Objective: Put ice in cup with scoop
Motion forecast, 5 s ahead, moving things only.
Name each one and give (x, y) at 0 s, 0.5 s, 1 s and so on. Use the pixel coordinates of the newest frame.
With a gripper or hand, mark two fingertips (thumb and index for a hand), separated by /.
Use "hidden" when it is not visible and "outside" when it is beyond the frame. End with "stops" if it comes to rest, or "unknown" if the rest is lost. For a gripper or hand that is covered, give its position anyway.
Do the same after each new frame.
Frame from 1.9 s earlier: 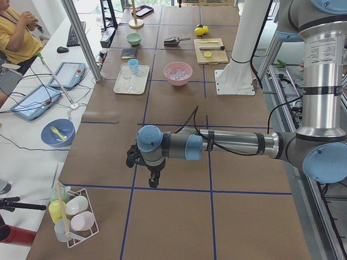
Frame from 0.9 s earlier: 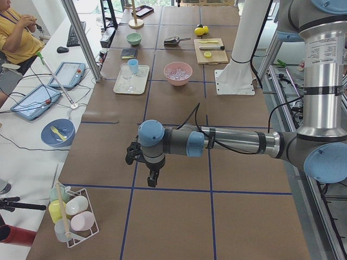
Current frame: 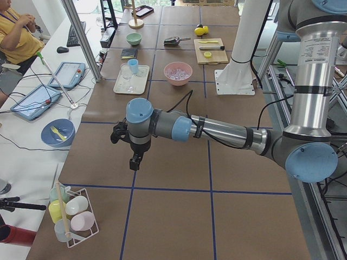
human hand on the left: (31, 17)/(34, 19) (30, 17)/(34, 19) (29, 17)/(32, 19) (27, 17)/(30, 19) (25, 17)/(28, 19) (26, 20)/(30, 23) (28, 23)/(31, 25) (30, 25)/(34, 27) (29, 23)/(32, 25) (28, 21)/(31, 23) (30, 27)/(33, 29)
human hand on the right: (31, 22)/(35, 23) (31, 22)/(34, 22) (31, 20)/(34, 20) (31, 17)/(34, 17) (31, 14)/(35, 14) (46, 10)/(50, 9) (61, 8)/(65, 8) (64, 13)/(67, 15) (44, 16)/(44, 16) (31, 19)/(28, 17) (28, 17)/(26, 15)
robot's left gripper: (137, 168)/(145, 151) (118, 139)/(131, 125) (122, 120)/(137, 110) (143, 99)/(158, 94) (157, 87)/(170, 82) (167, 90)/(180, 86) (174, 90)/(186, 88) (173, 86)/(186, 86) stops
robot's right gripper: (175, 5)/(172, 1) (172, 5)/(170, 0) (171, 5)/(169, 0) (171, 6)/(170, 1) (172, 7)/(170, 2) (172, 7)/(170, 2) (172, 7)/(170, 2) (172, 8)/(170, 3) (173, 11)/(171, 7) (178, 22)/(177, 17) (184, 33)/(183, 28)

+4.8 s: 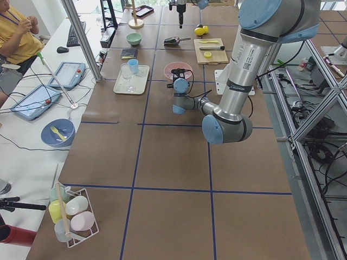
metal scoop: (175, 41) (175, 41) (175, 41) (174, 40) (172, 39) (170, 37) (171, 38) (174, 41) (176, 44) (179, 47) (182, 52)
human hand on the left: (28, 22)/(31, 24) (31, 33)/(34, 35) (34, 44)/(37, 46) (37, 55)/(40, 56) outside outside outside outside outside outside outside
human hand on the right: (31, 19)/(28, 18) (25, 14)/(23, 12) (19, 8)/(17, 6) (14, 3)/(12, 0) stops
robot's right gripper: (182, 28)/(181, 24) (186, 37)/(185, 32) (188, 41)/(187, 36) (188, 44)/(187, 39) (186, 41)/(186, 40) (183, 37)/(183, 36) (181, 35)/(179, 34) (182, 35)/(180, 34) (186, 37)/(184, 36) (190, 36)/(188, 35) (193, 39)/(191, 38)

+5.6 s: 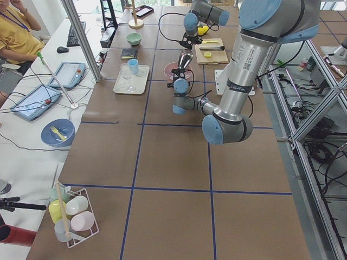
metal scoop: (185, 58) (185, 61) (185, 63) (184, 64) (182, 66) (179, 67) (179, 69) (178, 70) (179, 68) (177, 64) (175, 59)
robot's right gripper: (196, 44)/(193, 43) (198, 46)/(195, 45) (196, 50)/(194, 48) (194, 49)/(192, 47) (193, 48)/(190, 47) (191, 53)/(189, 51) (190, 56)/(187, 55) (189, 59)/(187, 57) (189, 59)/(187, 58) (190, 56)/(187, 55) (188, 56)/(186, 55)

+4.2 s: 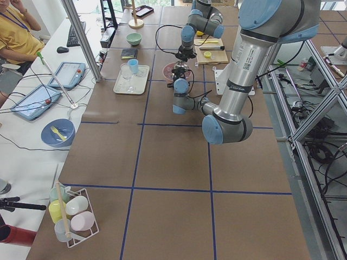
metal scoop: (179, 67) (176, 62) (174, 56) (164, 50) (151, 44) (142, 41) (141, 43) stops
robot's right gripper: (189, 58)/(187, 57) (189, 56)/(187, 55) (187, 55)/(185, 53) (178, 46)/(177, 44) (167, 39)/(165, 37) (156, 38)/(155, 37) (154, 37)/(152, 35) (154, 34)/(152, 33) stops

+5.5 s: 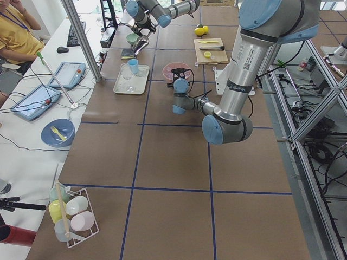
metal scoop: (141, 44) (148, 35) (156, 26) (163, 22) (169, 28) (173, 36) (174, 41) (175, 44) stops
human hand on the right: (12, 3)/(10, 1) (12, 3)/(10, 1) (12, 3)/(10, 1) (12, 3)/(10, 1) (12, 3)/(10, 1) (12, 3)/(10, 1) (12, 3)/(10, 1) (15, 5)/(12, 3) (23, 11)/(20, 9) (30, 17)/(28, 15) (30, 18)/(28, 15)
robot's left gripper: (171, 85)/(184, 84) (171, 85)/(184, 84) (171, 85)/(184, 84) (170, 85)/(183, 85) (170, 86)/(182, 85) (170, 86)/(182, 85) (170, 86)/(182, 85) (170, 86)/(182, 85) (169, 86)/(181, 85) (166, 87)/(179, 87) (161, 92)/(174, 91)
robot's right gripper: (156, 32)/(154, 31) (159, 28)/(158, 26) (171, 22)/(170, 20) (180, 21)/(179, 19) (184, 27)/(183, 26) (188, 40)/(188, 38) (189, 46)/(189, 44) (189, 47)/(189, 43) (182, 40)/(182, 35) (175, 26)/(174, 20) (176, 5)/outside

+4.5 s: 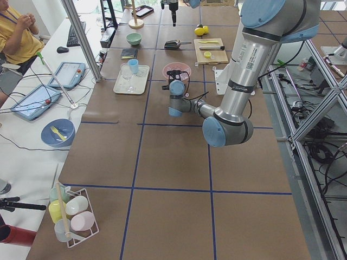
human hand on the left: (28, 17)/(31, 19) (27, 18)/(30, 19) (27, 19)/(29, 18) (27, 21)/(30, 20) (28, 23)/(31, 23) (28, 24)/(32, 25) (29, 26)/(32, 27) (29, 26)/(33, 28) stops
human hand on the right: (30, 17)/(28, 15) (30, 18)/(28, 15) (30, 18)/(28, 16) (22, 11)/(19, 9) (13, 4)/(11, 1) stops
robot's left gripper: (166, 87)/(179, 87) (161, 92)/(174, 91) (146, 99)/(159, 97) (127, 115)/(141, 109) (111, 137)/(125, 127) (116, 166)/(127, 151) (134, 193)/(142, 174) (142, 193)/(149, 174) (140, 190)/(148, 171) stops
robot's right gripper: (175, 26)/(174, 21) (176, 5)/outside outside outside (179, 2)/outside (178, 3)/outside (177, 2)/outside (178, 3)/outside stops

